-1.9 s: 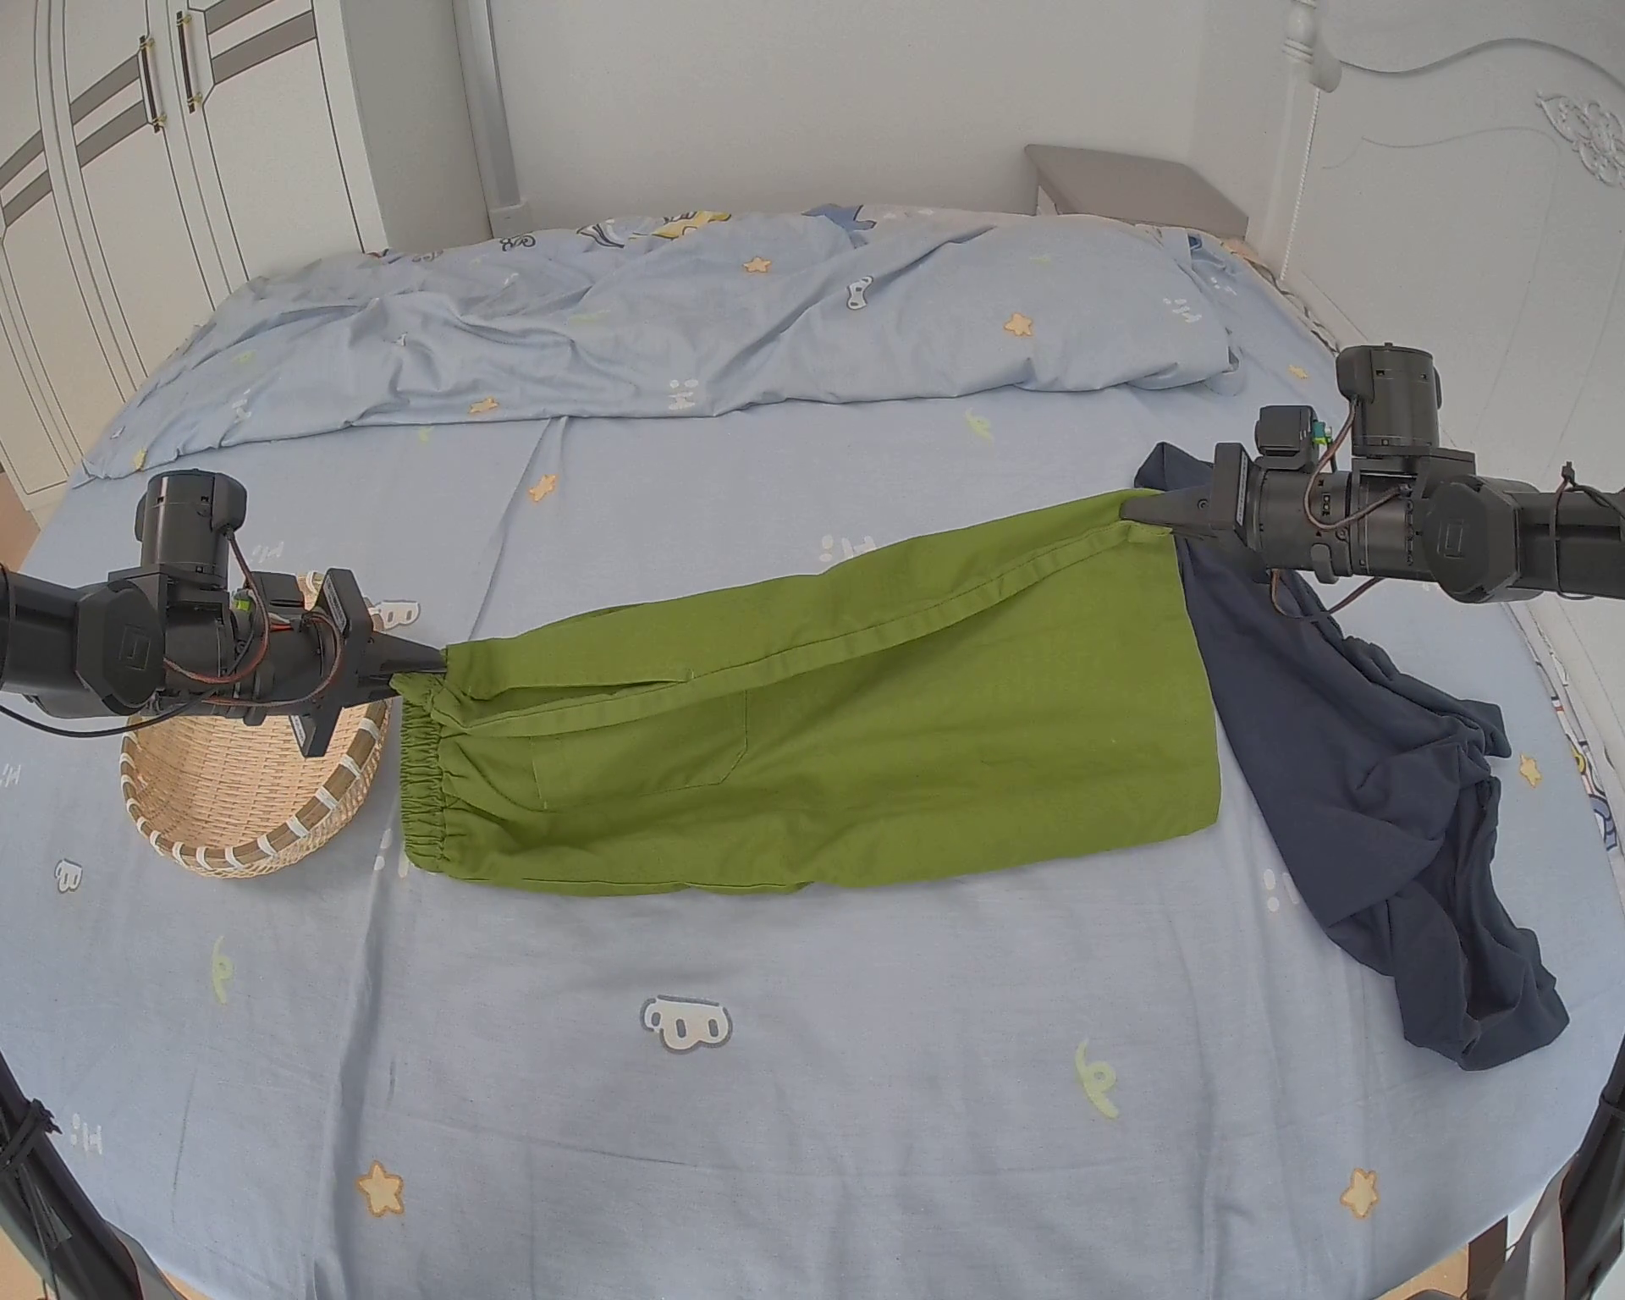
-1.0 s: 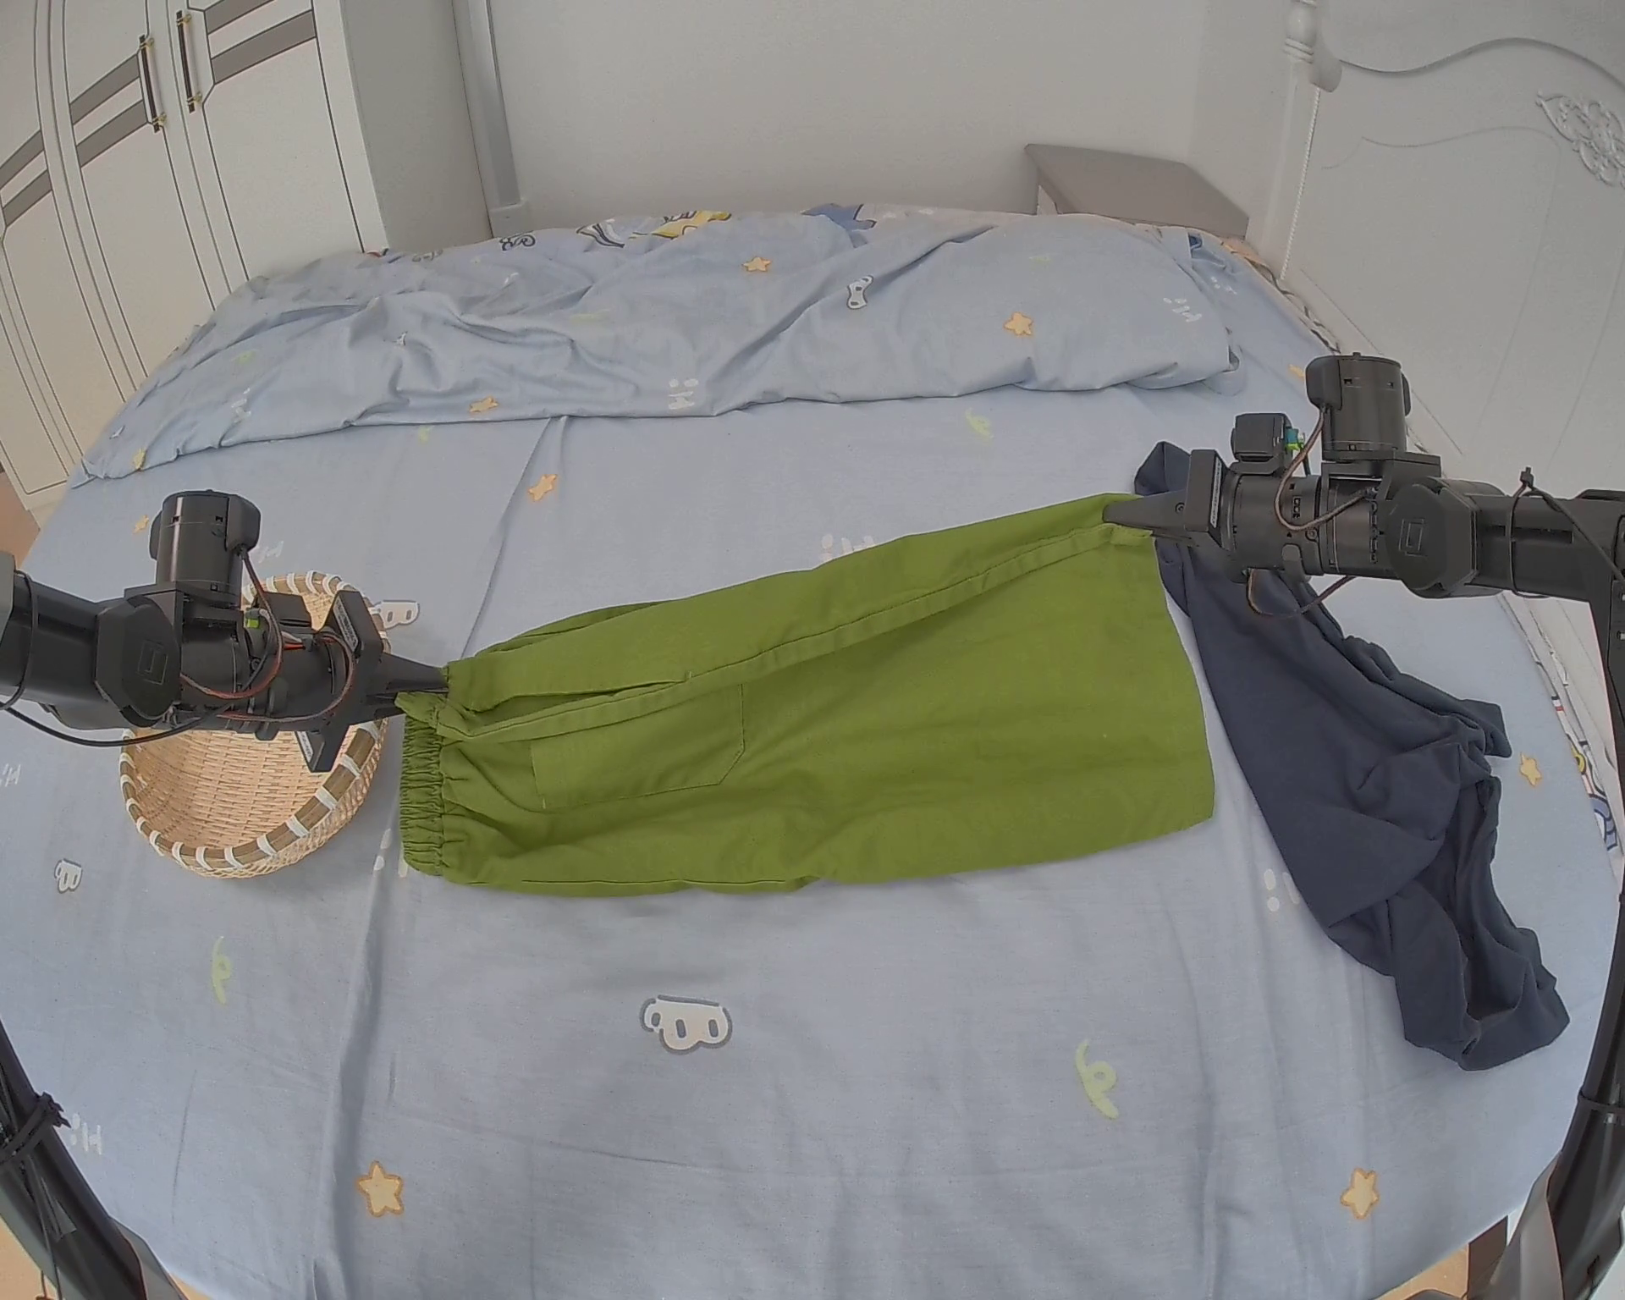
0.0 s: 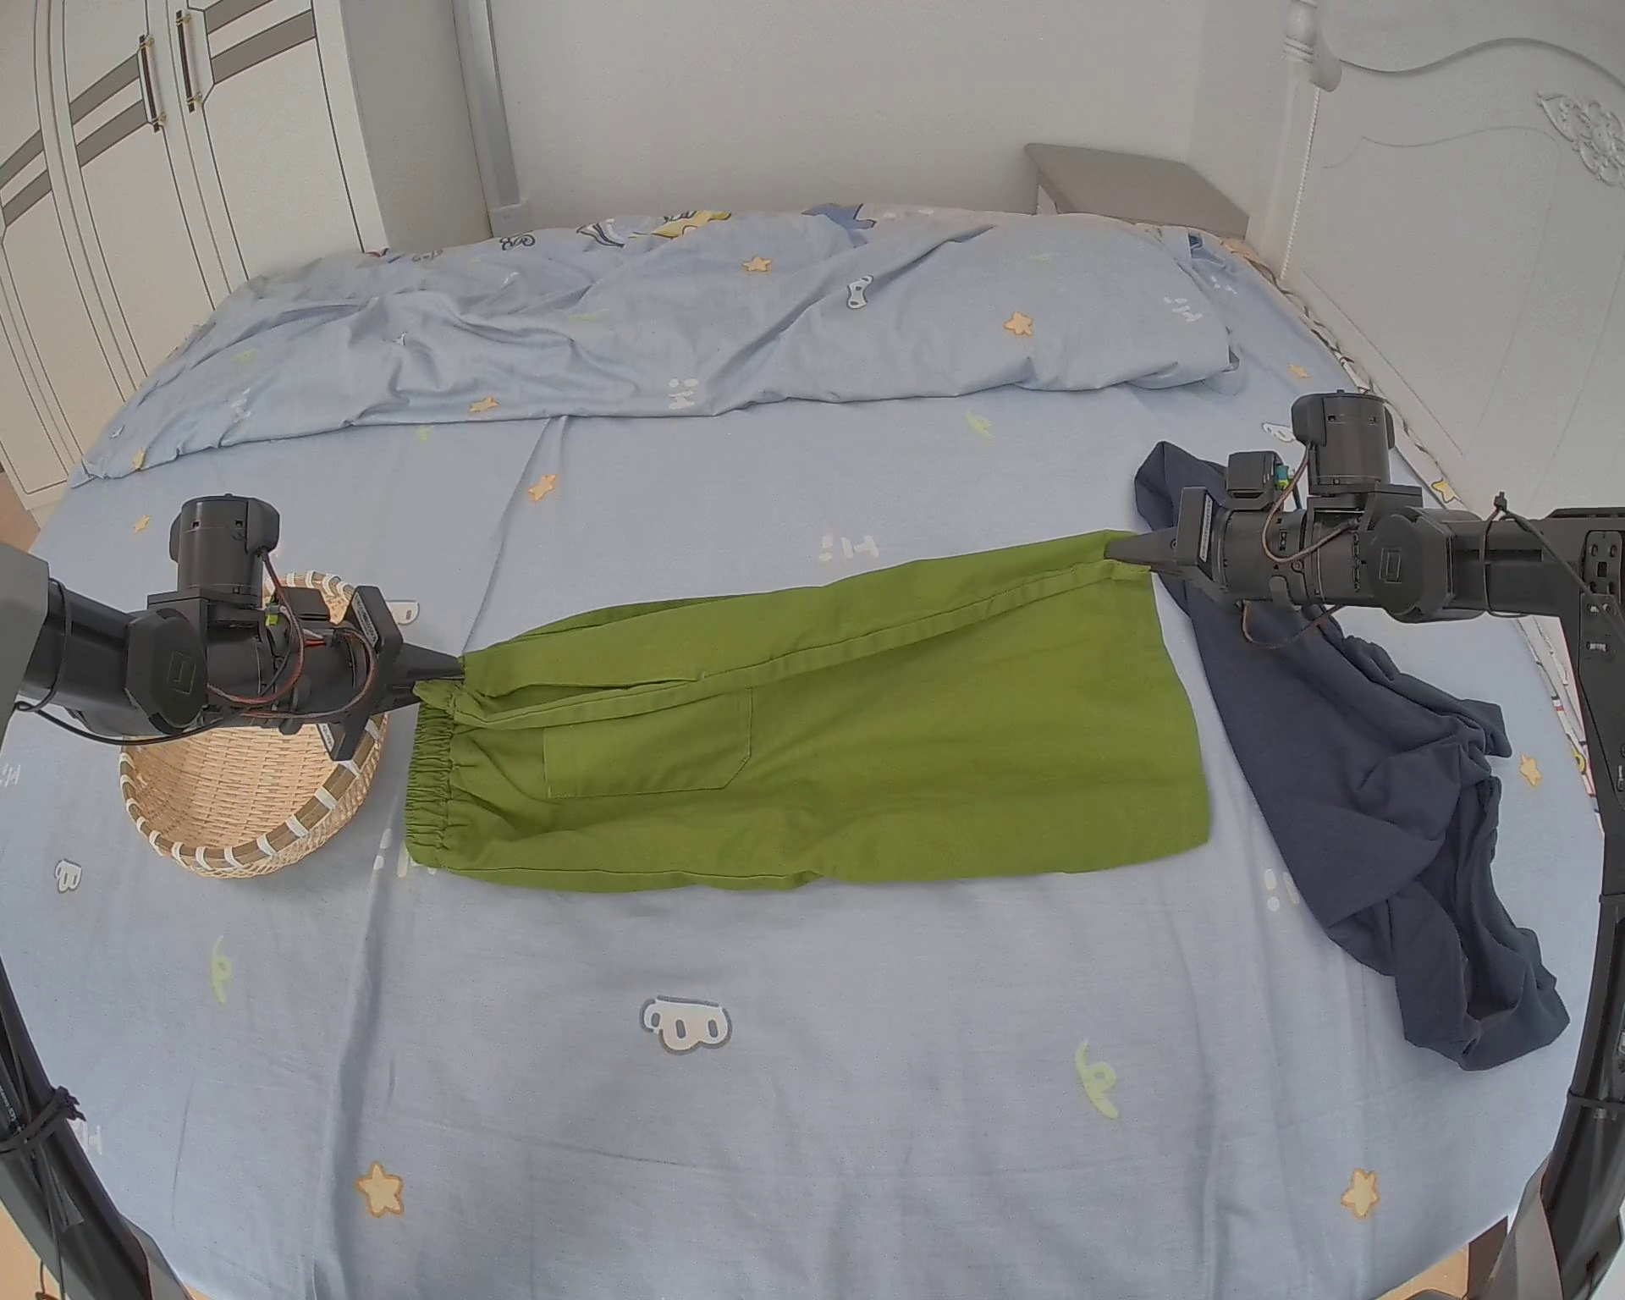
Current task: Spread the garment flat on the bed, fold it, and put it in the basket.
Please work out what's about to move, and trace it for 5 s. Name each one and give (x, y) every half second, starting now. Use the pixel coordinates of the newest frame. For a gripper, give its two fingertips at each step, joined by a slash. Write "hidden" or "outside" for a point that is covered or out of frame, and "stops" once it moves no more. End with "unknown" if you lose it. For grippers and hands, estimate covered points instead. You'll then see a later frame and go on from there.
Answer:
green shorts: (833, 726) (811, 735) (802, 739) stops
woven wicker basket: (254, 726) (238, 724) (234, 724) (238, 724) (240, 724) (241, 724) (238, 723) (233, 721) (228, 719) (219, 719) (208, 721)
robot's left gripper: (444, 674)/(450, 662) (425, 715)/(477, 620) (501, 708)/(563, 607) (607, 689)/(678, 604) (622, 564)/(670, 469) (609, 562)/(655, 474) (575, 589)/(624, 492) (428, 711)/(468, 623) (411, 744)/(456, 675) (430, 767)/(486, 710) (431, 782)/(493, 732)
robot's right gripper: (1103, 555)/(1108, 558) (1069, 544)/(1129, 587) (1101, 597)/(1162, 645) (1146, 568)/(1201, 618) (1152, 557)/(1207, 606) (1150, 557)/(1205, 605) (1149, 560)/(1203, 606) (1143, 567)/(1197, 612) (1131, 578)/(1187, 621) (1125, 583)/(1181, 626) (1121, 588)/(1177, 629)

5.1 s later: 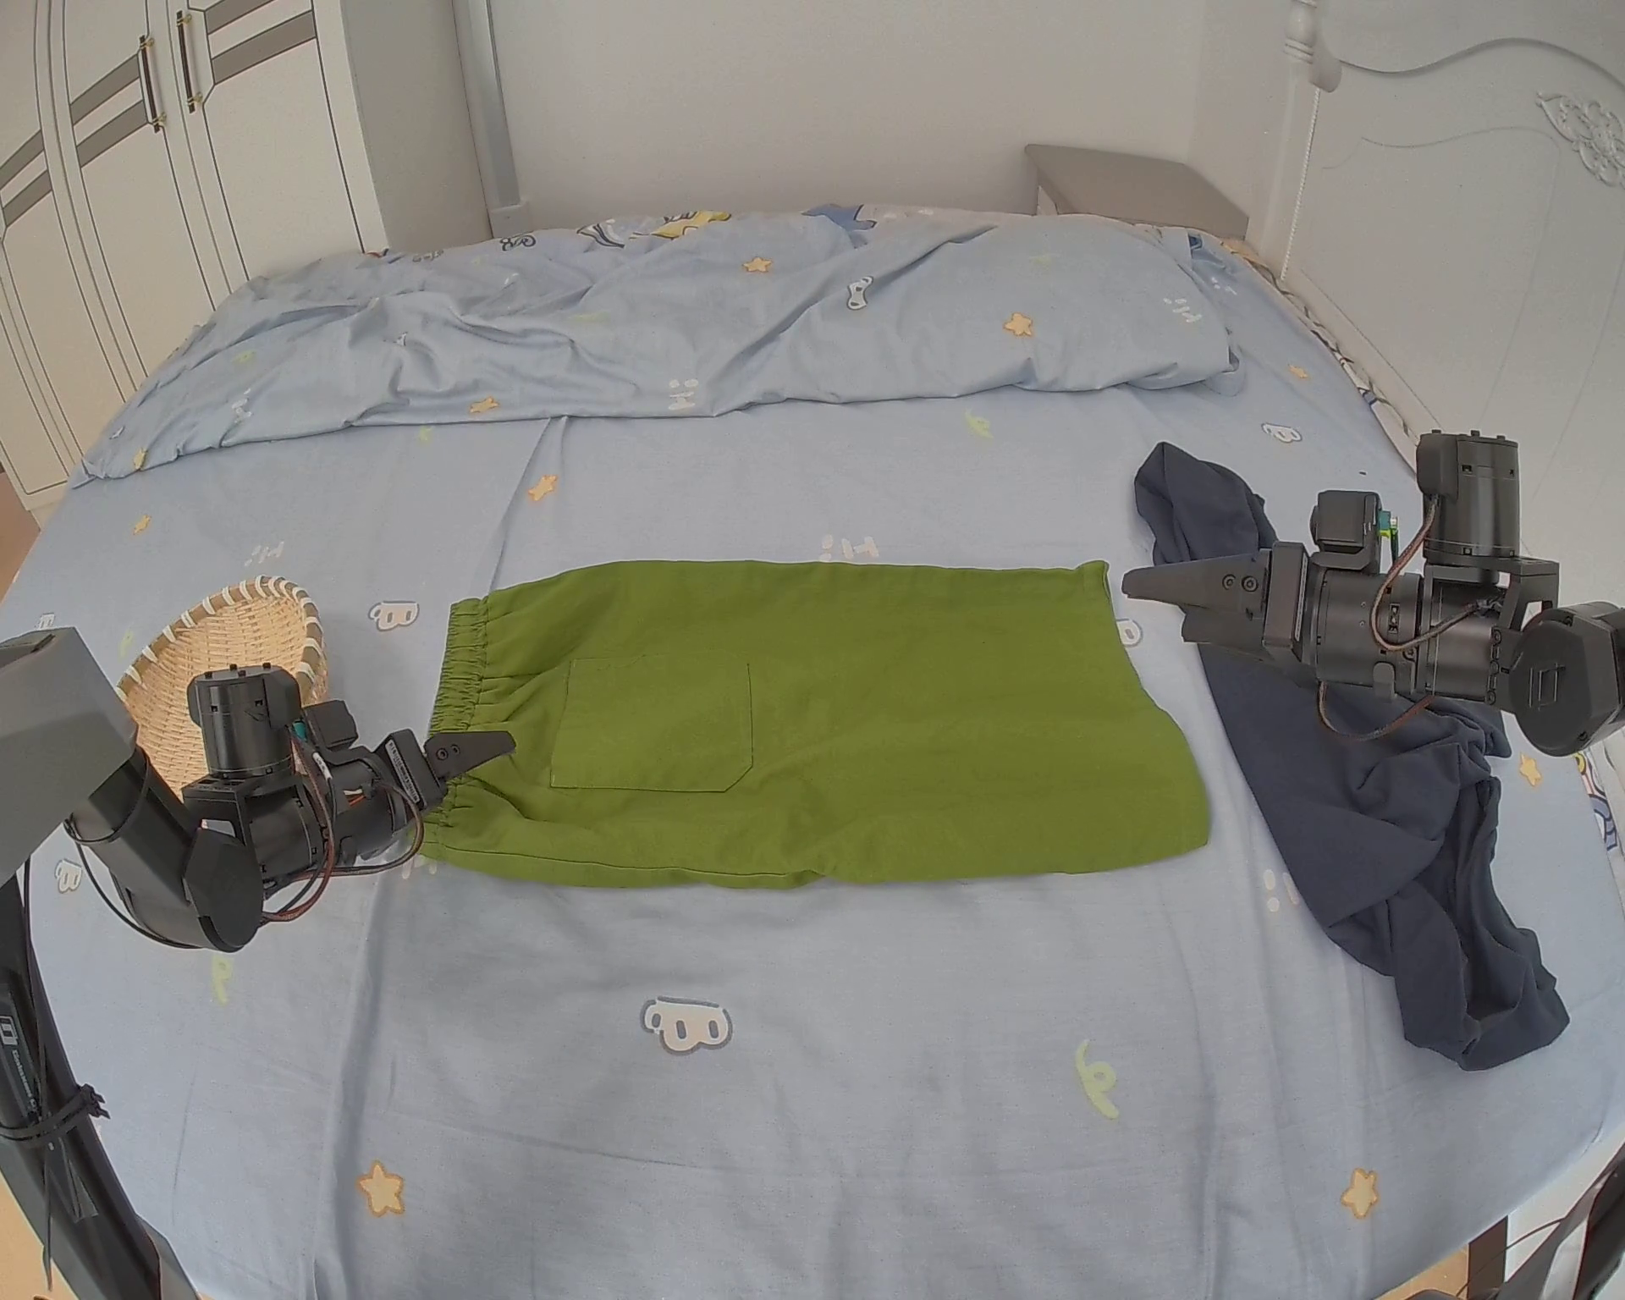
green shorts: (800, 726) (800, 726) (792, 724) (779, 720) (767, 717) (764, 716) (765, 716) (775, 733) (796, 821) (801, 947) (777, 1030)
robot's left gripper: (442, 789)/(505, 739) (464, 788)/(525, 736) (469, 751)/(479, 742) (433, 710)/(441, 699) (429, 704)/(438, 693) (430, 703)/(439, 692) (430, 704)/(438, 693) (434, 741)/(443, 728) (425, 795)/(435, 783) (384, 973)/(394, 964) (369, 1103)/(380, 1097)
robot's right gripper: (1119, 589)/(1176, 631) (1119, 591)/(1176, 632) (1120, 592)/(1177, 635) (1114, 667)/(1177, 711) (1072, 730)/(1137, 769) (1040, 754)/(1100, 794) (1100, 748)/(1106, 754) (1120, 729)/(1125, 734) (1172, 798)/(1176, 803) (1211, 1005)/(1216, 1007) (1208, 1111)/(1212, 1111)

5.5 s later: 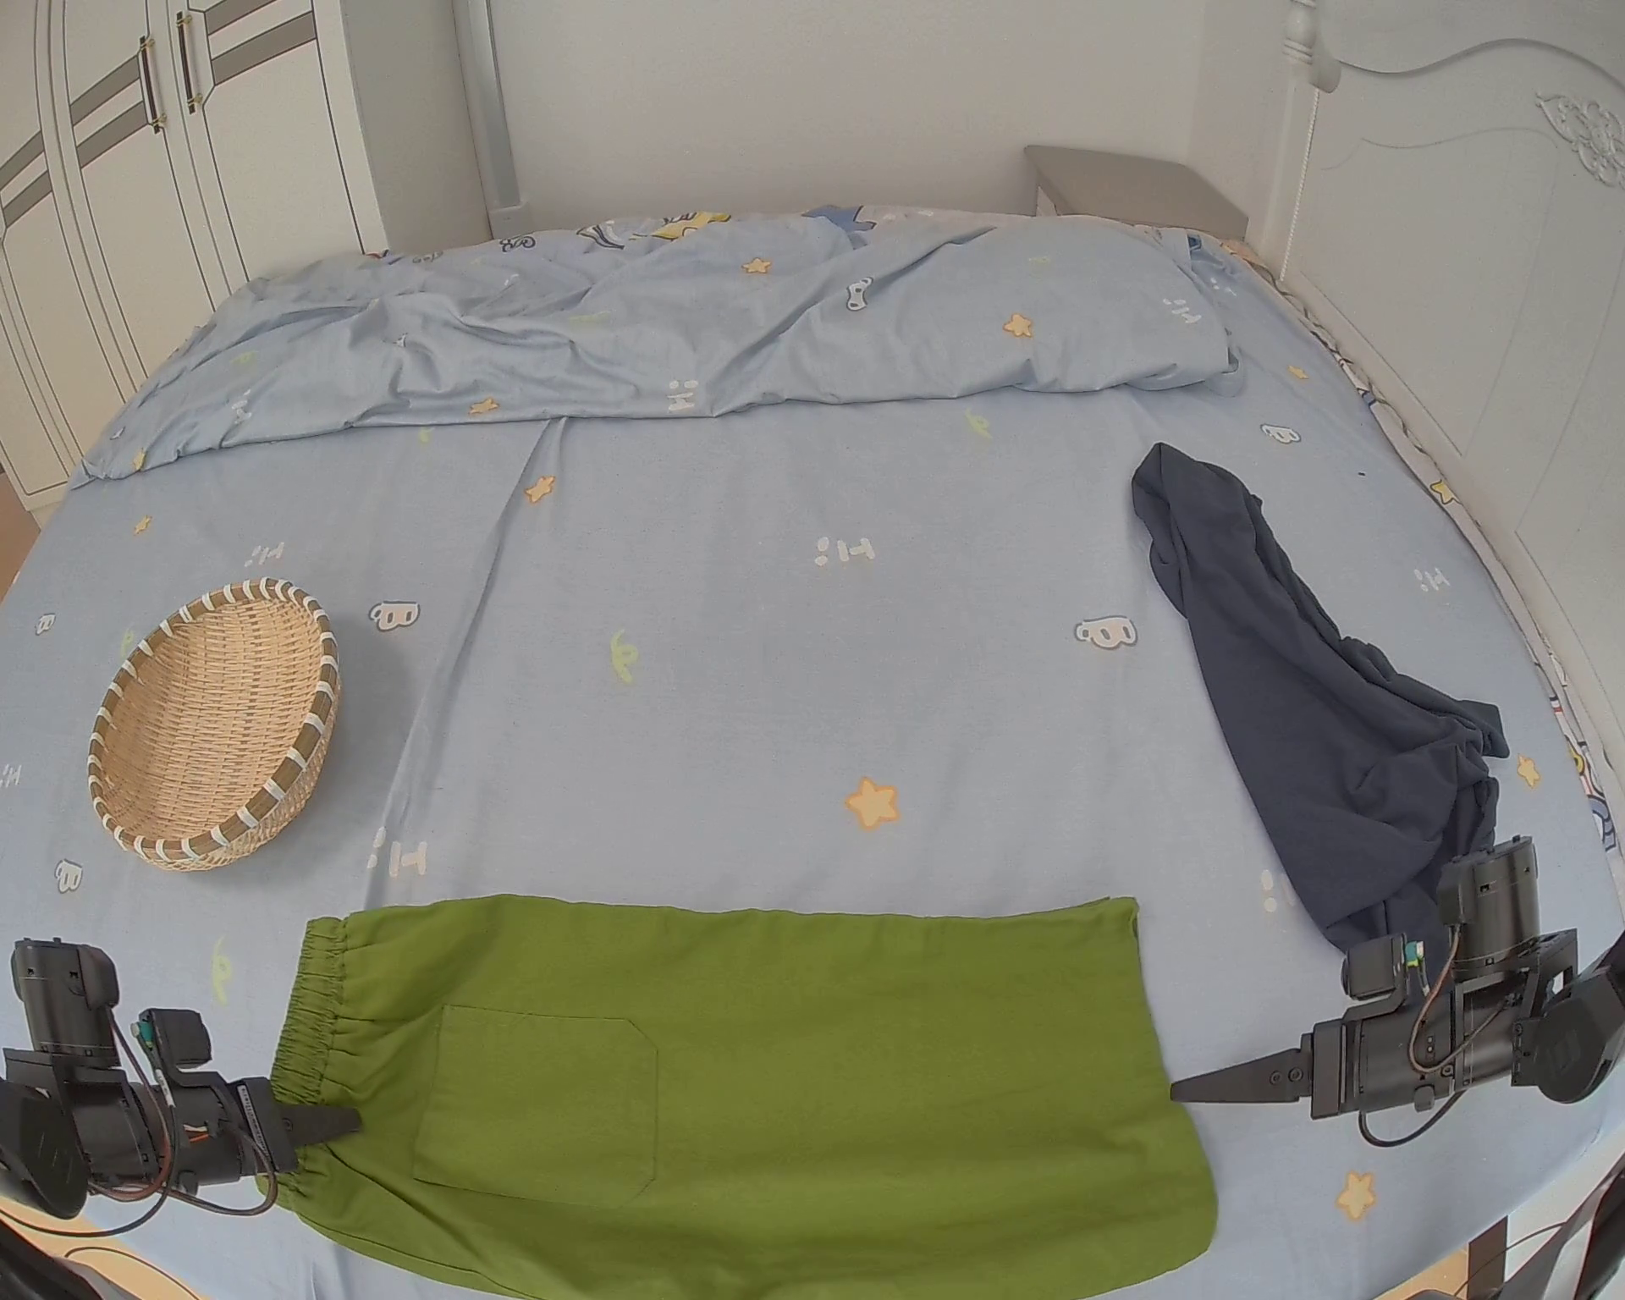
green shorts: (754, 1112) (690, 1105) (692, 1087) (742, 1071) (825, 1075) (909, 1079) (914, 1097) (914, 1107) stops
robot's left gripper: (335, 1109)/(348, 1106) (276, 1065)/(288, 1062) (294, 967)/(307, 970) (516, 943)/(537, 952) (801, 1013)/(833, 1027) (947, 1039)/(981, 1050) (986, 1050)/(1114, 1089) (1052, 951)/(1247, 954) (682, 1091)/(787, 1075) (651, 1079)/(735, 1071) (648, 1145)/(735, 1144)
robot's right gripper: (1167, 1096)/(1216, 1091) (1196, 904)/(1236, 913) (1213, 791)/(1249, 805) (1216, 766)/(1251, 781) (1214, 767)/(1250, 783) (1205, 781)/(1241, 796) (1199, 788)/(1237, 802) (1198, 790)/(1236, 805) (1205, 787)/(1239, 797) (1210, 794)/(1239, 797) (1196, 812)/(1228, 813)

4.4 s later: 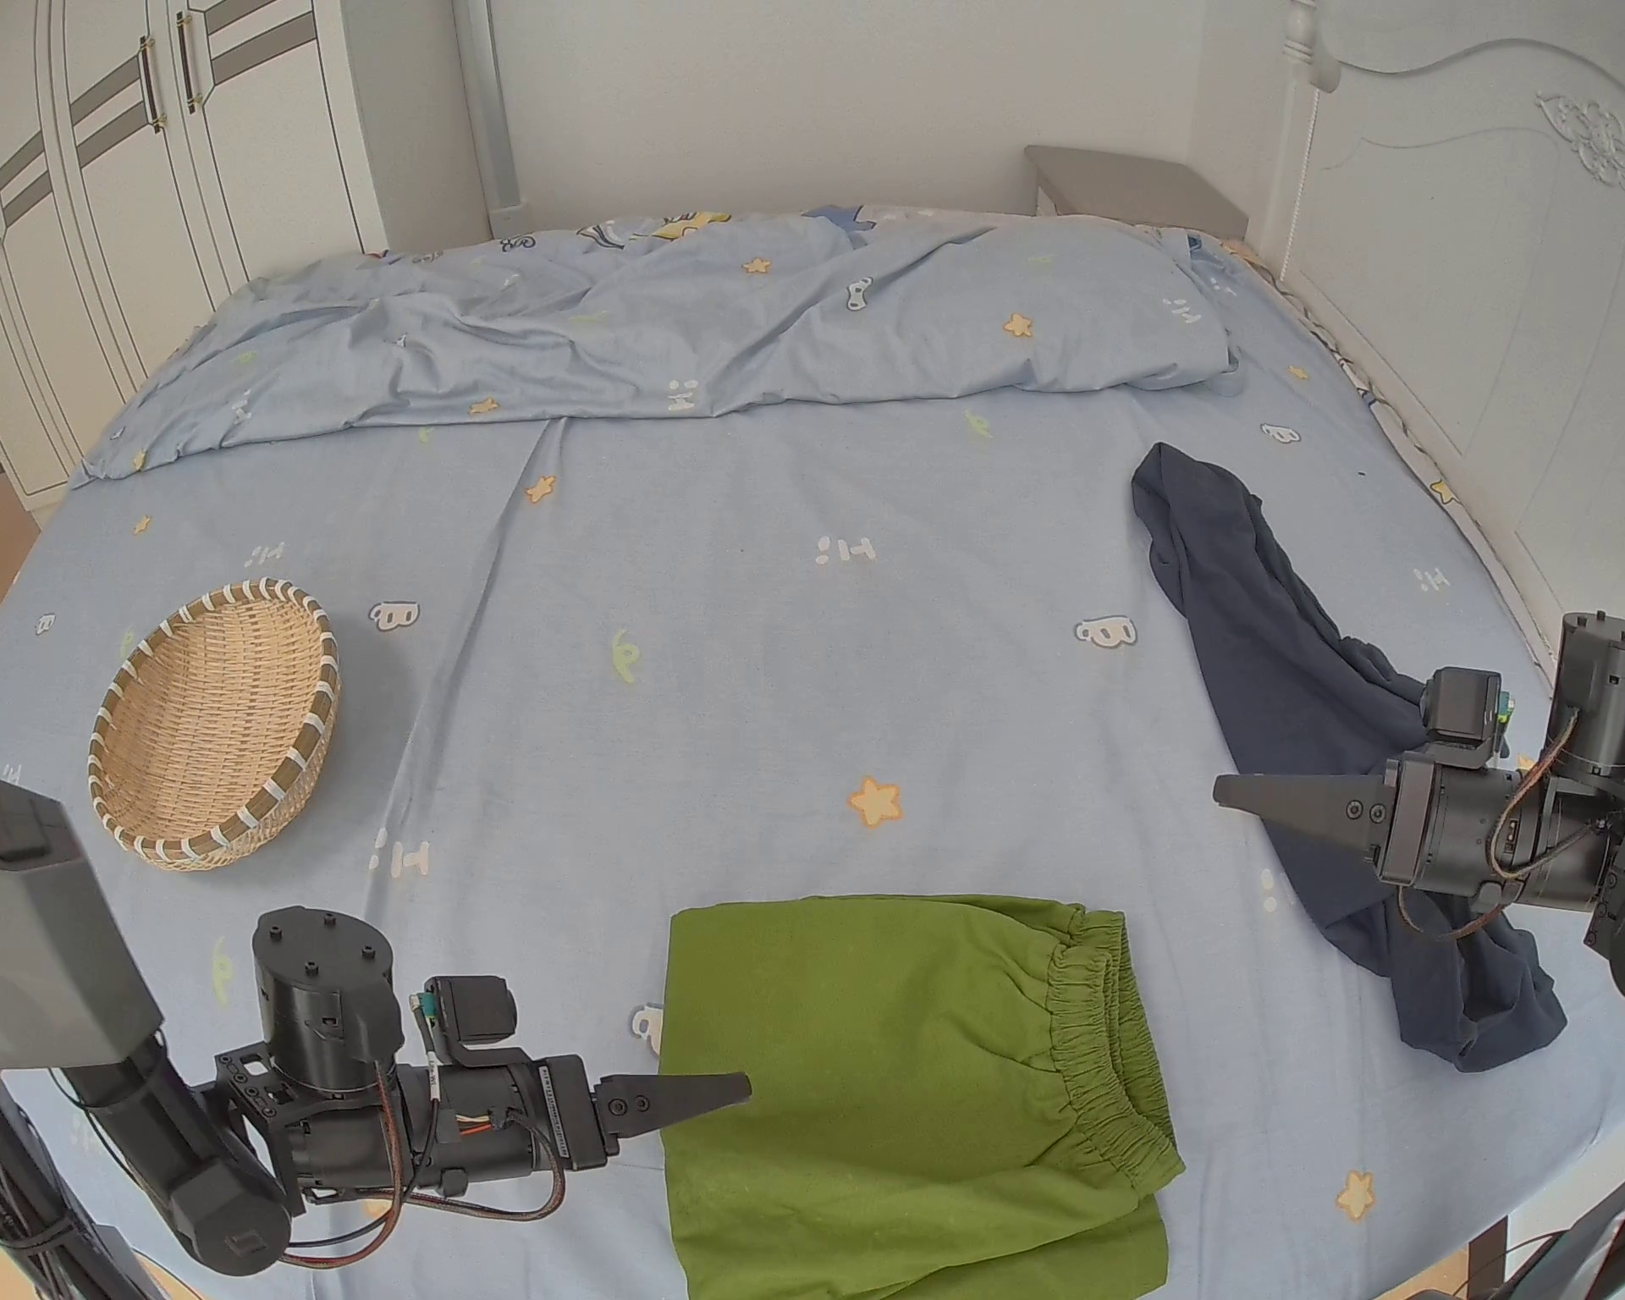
green shorts: (914, 1107) (910, 1109) (911, 1109) (914, 1107) (861, 1095) (716, 1037) (637, 957) (658, 978) (661, 954) (637, 864) (607, 659)
woven wicker basket: (213, 724) (213, 724) (213, 724) (213, 724) (213, 724) (213, 724) (229, 724) (289, 729) (344, 736) (392, 749) (411, 754)
robot's left gripper: (649, 1088)/(734, 1075) (648, 1140)/(735, 1139) (706, 1155)/(795, 1150) (752, 1132)/(821, 1128) (741, 1089)/(748, 1087) (591, 994)/(592, 988) (543, 895)/(544, 889) (558, 919)/(560, 914) (574, 936)/(576, 932) (605, 803)/(608, 797) (572, 463)/(577, 457)
robot's right gripper: (1210, 793)/(1239, 796) (1201, 808)/(1231, 809) (1192, 818)/(1224, 818) stops

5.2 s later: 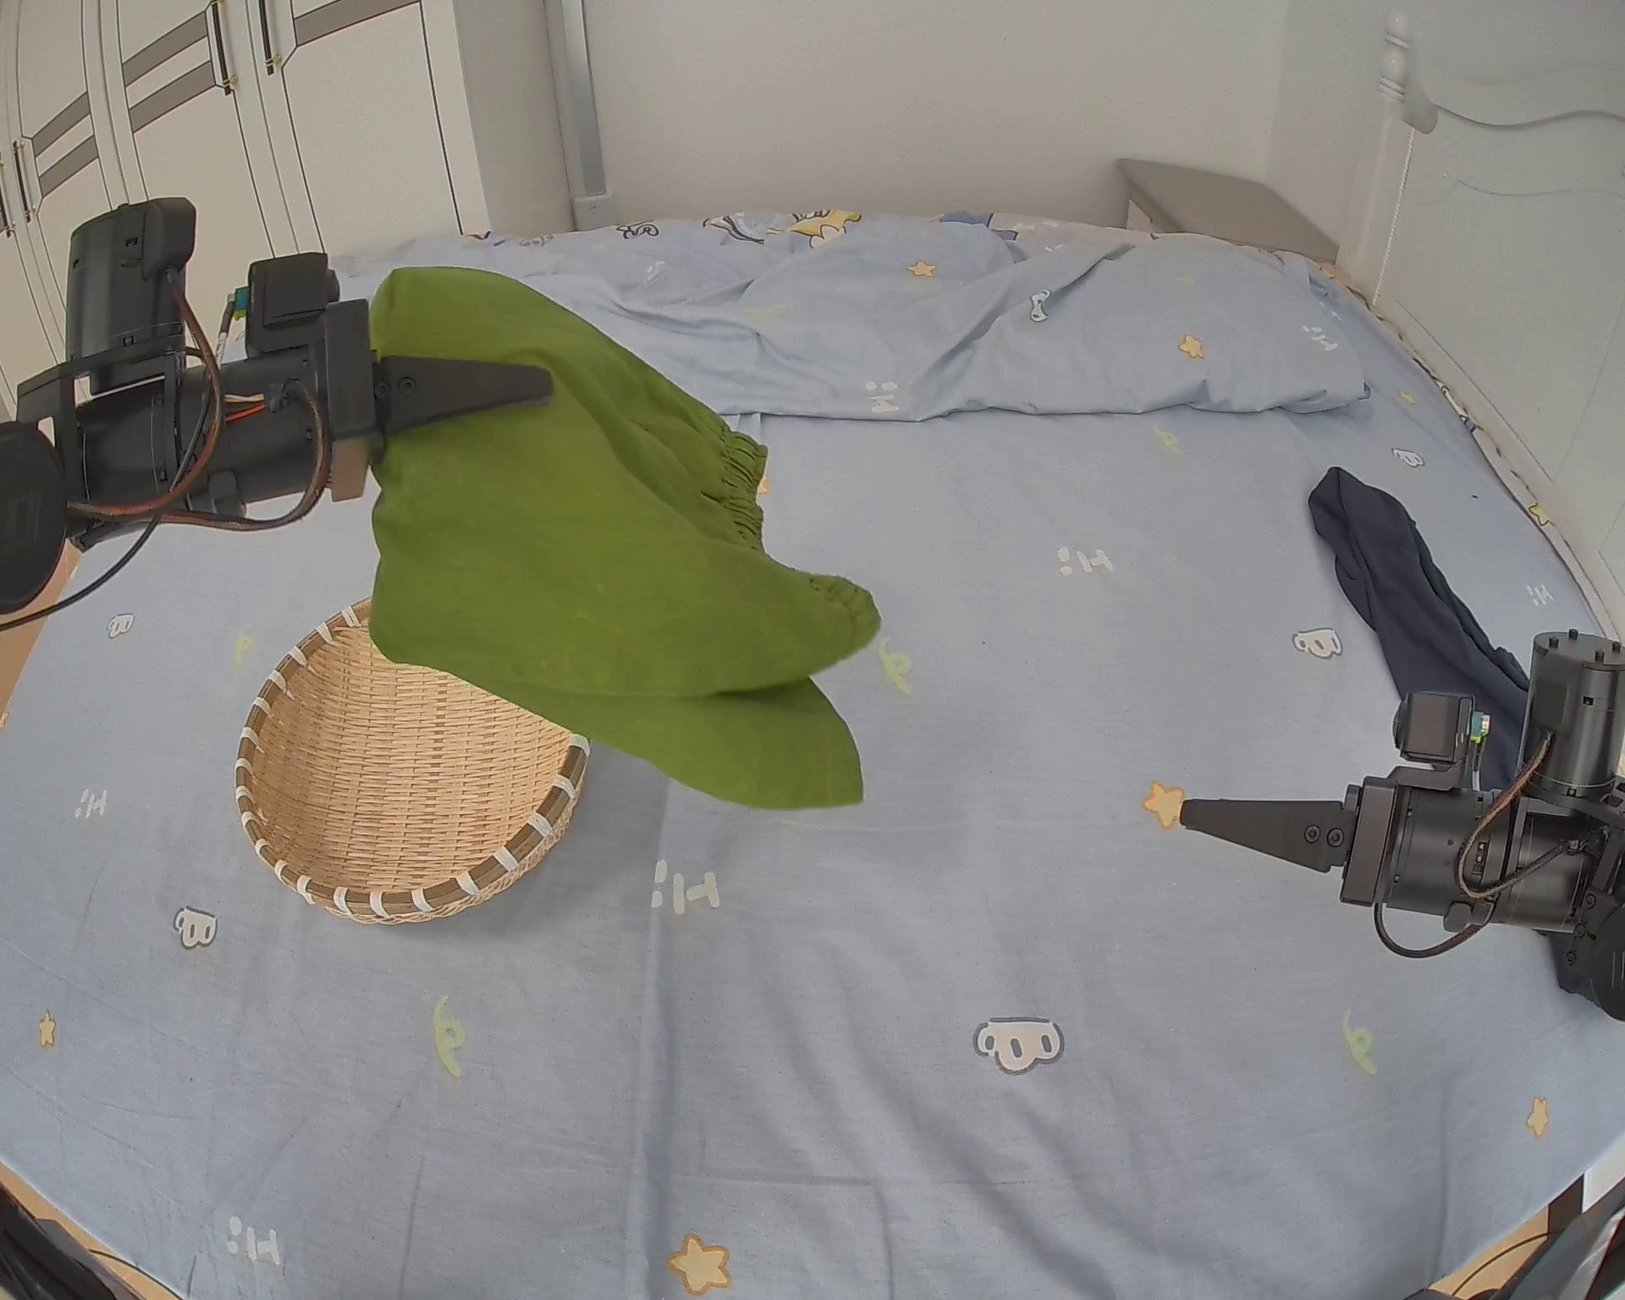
green shorts: (594, 546) (447, 604) (433, 655) (421, 696) stops
robot's left gripper: (523, 375)/(528, 368) (397, 472)/(401, 466) (338, 681)/(342, 675) (323, 730)/(348, 707) (213, 704)/(286, 644) (109, 750)/(179, 721) (113, 1031)/(191, 1118) (69, 1086)/(183, 1140) (71, 1090)/(183, 1139) (78, 1089)/(196, 1151) (81, 1090)/(200, 1164)
robot's right gripper: (1176, 817)/(1222, 816) (1178, 816)/(1224, 813) (1180, 815)/(1224, 812) (1178, 820)/(1222, 813) (1183, 826)/(1226, 812) (1316, 963)/(1351, 866) (1404, 1217)/(1451, 1091) (1490, 1154)/(1560, 1066) (1555, 1062)/outside (1543, 1074)/(1623, 1028) (1530, 1088)/(1616, 1028)

